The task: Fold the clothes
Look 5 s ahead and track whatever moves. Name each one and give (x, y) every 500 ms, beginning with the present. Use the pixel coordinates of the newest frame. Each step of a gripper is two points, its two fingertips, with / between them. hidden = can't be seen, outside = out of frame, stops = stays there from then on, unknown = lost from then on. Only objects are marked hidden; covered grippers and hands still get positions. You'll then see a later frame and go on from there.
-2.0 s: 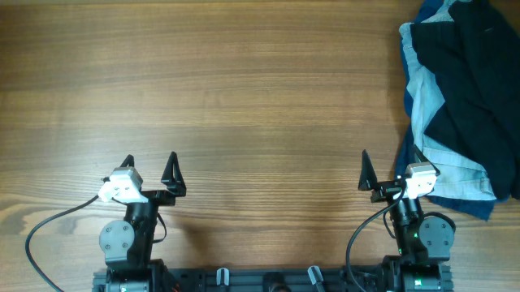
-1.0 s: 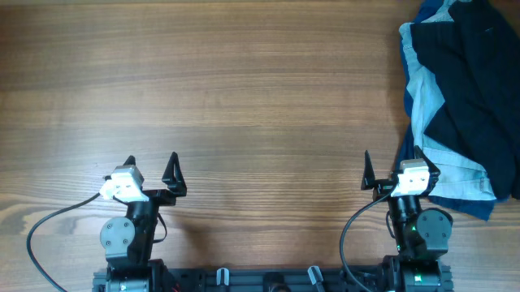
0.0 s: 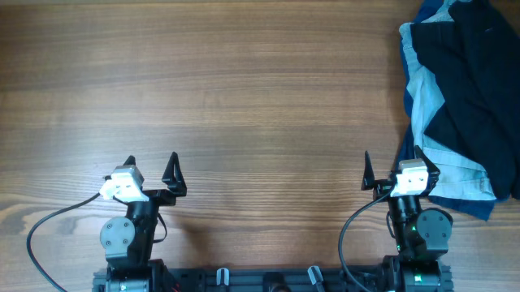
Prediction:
black shorts: (478, 89) (478, 89) (478, 89) (478, 89) (478, 89) (478, 89) (477, 89) (453, 83) (350, 72) (305, 83) (306, 84)
robot's left gripper: (134, 157)/(173, 154) (134, 157)/(173, 153) (137, 140)/(177, 140) (137, 86)/(176, 76) (151, 98)/(186, 87) (154, 105)/(189, 92) (155, 106)/(189, 92) (152, 92)/(187, 79) (154, 89)/(187, 76) (230, 75)/(254, 75) (199, 100)/(227, 89)
robot's right gripper: (368, 152)/(414, 146) (372, 147)/(415, 146) (389, 126)/(431, 128) (378, 41)/(422, 43) outside (471, 17)/(504, 33) (474, 39)/(475, 40) outside outside outside outside

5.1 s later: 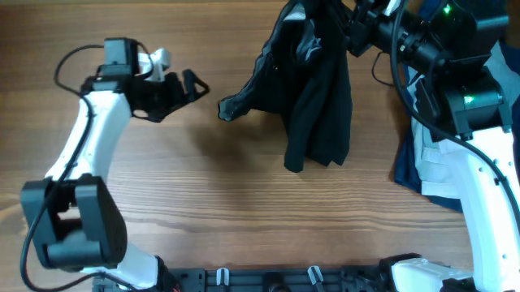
black shorts: (306, 84) (306, 84) (305, 84) (284, 75) (291, 108) (257, 110) (260, 97) stops
robot's left gripper: (182, 104)/(209, 90) (197, 121)/(223, 106) (234, 106)/(249, 102) (178, 44)/(178, 44) (119, 74)/(119, 74) (143, 38)/(143, 38) (152, 34)/(182, 17) (159, 91)/(190, 72) (162, 101)/(195, 84) (159, 64)/(197, 49) (150, 79)/(190, 62)
robot's right gripper: outside outside outside outside (434, 30)/(435, 29) (350, 16)/(351, 16) (302, 8)/outside (315, 47)/(354, 40) (307, 53)/(335, 51) (290, 3)/outside (238, 33)/(262, 23)

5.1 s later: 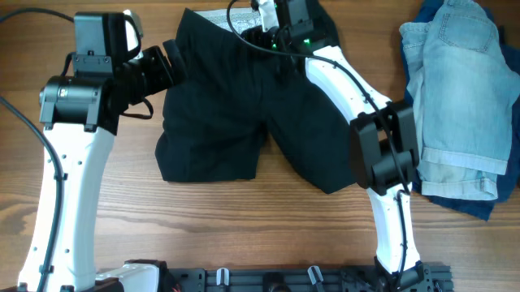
black shorts: (260, 96) (260, 96) (260, 96) (258, 92) (257, 88) (253, 91) (253, 91) (253, 91) (262, 88) (275, 84) (275, 84)
robot's left gripper: (145, 76)/(186, 59) (132, 83)/(175, 65) (123, 85)/(165, 63) (109, 91)/(149, 65) (109, 92)/(149, 66) (109, 93)/(149, 67) (109, 97)/(150, 72) (108, 99)/(151, 77) (108, 99)/(152, 77) (118, 89)/(160, 70) (74, 93)/(111, 64)
robot's right gripper: (240, 40)/(261, 32) (254, 61)/(265, 56) (252, 62)/(268, 56) (260, 61)/(261, 60) (250, 12)/(250, 11) (252, 22)/(285, 16) (297, 62)/(340, 61) (318, 133)/(346, 141) (353, 106)/(353, 107) (356, 54)/(387, 68) (268, 147)/(299, 146)

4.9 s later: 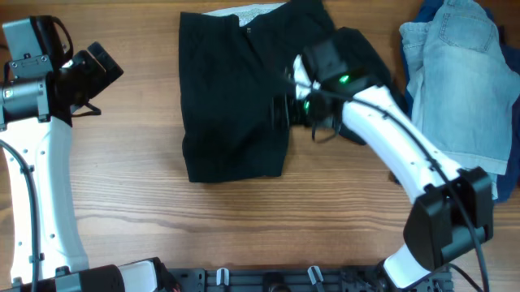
black shorts: (275, 84) (276, 86) (279, 89) (279, 89) (276, 90) (259, 99) (241, 108) (232, 112) (229, 113) (231, 112) (250, 104)
robot's left gripper: (73, 93)/(111, 64) (81, 97)/(118, 69) (94, 96)/(130, 70) (160, 44)/(191, 31) (183, 55)/(212, 46) (205, 62)/(211, 62) (163, 92)/(163, 92) (146, 122)/(150, 116) (108, 117)/(134, 89) (103, 98)/(133, 72) (110, 93)/(141, 69)
robot's right gripper: (269, 124)/(304, 123) (269, 157)/(280, 155) (321, 150)/(321, 150) (335, 116)/(361, 120) (336, 118)/(363, 122) (336, 119)/(363, 123) (336, 119)/(363, 123) (321, 104)/(349, 107) (325, 97)/(352, 97) (343, 86)/(344, 86) (375, 53)/(375, 53)

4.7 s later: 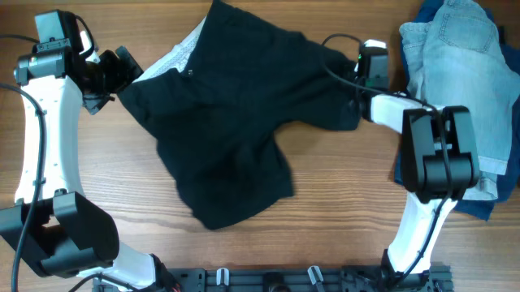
black shorts: (237, 108) (261, 101) (266, 100) (266, 100) (266, 100) (269, 99) (280, 92) (281, 94) (281, 94) (279, 96) (267, 103)
robot's left gripper: (110, 96)/(141, 71) (112, 91)/(145, 66) (105, 93)/(142, 74) (102, 85)/(141, 69) (106, 82)/(143, 66) (107, 87)/(144, 71) (108, 89)/(145, 73) (124, 107)/(158, 94) (157, 105)/(181, 98) (175, 113)/(175, 113) (154, 138)/(154, 138)
robot's right gripper: (355, 70)/(355, 70) (361, 41)/(380, 48) (339, 41)/(370, 55) (302, 105)/(342, 112) (287, 187)/(317, 193) (305, 184)/(308, 184) (354, 146)/(354, 146) (344, 117)/(371, 123) (344, 114)/(371, 120) (344, 112)/(371, 119) (344, 110)/(371, 117)

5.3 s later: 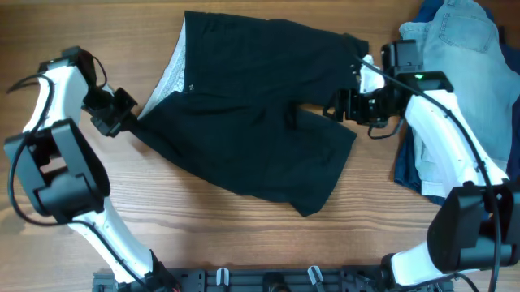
black shorts: (257, 109) (255, 109) (255, 109) (259, 106) (267, 100) (270, 102) (271, 105) stops
robot's left gripper: (141, 127)/(141, 126) (133, 127)/(146, 117) (140, 121)/(154, 113) (143, 122)/(152, 116) (144, 122)/(146, 121) (151, 147)/(170, 138) (158, 162)/(177, 150) (168, 158)/(168, 158) (168, 158)/(168, 157) (168, 157)/(168, 157) (159, 152)/(159, 152)
robot's right gripper: (326, 112)/(352, 117) (310, 175)/(343, 179) (291, 213)/(319, 216) (320, 195)/(320, 195) (350, 174)/(351, 175) (348, 174)/(348, 174) (348, 173)/(348, 173) (332, 178)/(363, 191) (337, 204)/(354, 219) (333, 194)/(333, 194) (350, 195)/(351, 195)

